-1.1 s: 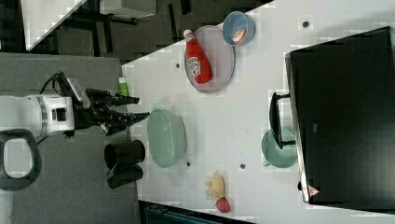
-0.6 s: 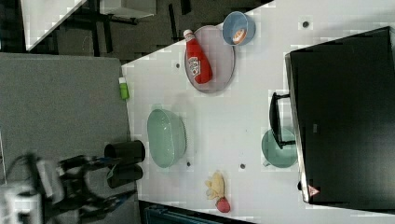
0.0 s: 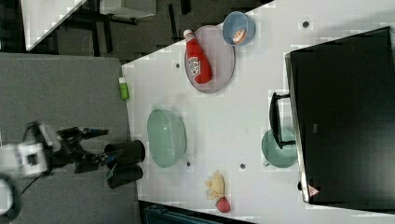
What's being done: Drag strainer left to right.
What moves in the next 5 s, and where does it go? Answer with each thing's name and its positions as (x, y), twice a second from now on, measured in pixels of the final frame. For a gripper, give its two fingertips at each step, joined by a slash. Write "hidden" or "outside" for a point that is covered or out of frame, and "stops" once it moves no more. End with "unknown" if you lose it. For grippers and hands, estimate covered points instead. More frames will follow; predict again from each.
green oval strainer: (167, 138) (167, 138) (167, 138) (167, 138) (168, 137) (171, 136) (177, 135) (187, 135) (196, 134) (207, 133) (222, 133)
black two-finger gripper: (109, 132)/(122, 152) (130, 137)/(136, 157) (150, 136)/(153, 156) (171, 132)/(173, 153) (173, 127)/(176, 149) (175, 123)/(179, 147) (183, 122)/(186, 148) (193, 121)/(195, 148) (203, 119)/(205, 146) (216, 117)/(218, 146) (233, 116)/(234, 146)

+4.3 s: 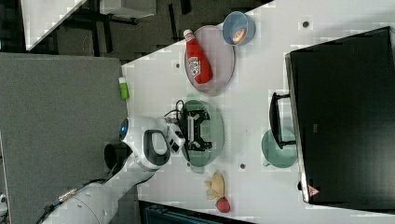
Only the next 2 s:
green oval strainer: (202, 133) (216, 133) (231, 132) (236, 133) (238, 134)
black two-finger gripper: (210, 118)/(212, 145) (227, 117)/(228, 146) (244, 116)/(245, 146) (241, 119)/(244, 147) (235, 122)/(239, 147)

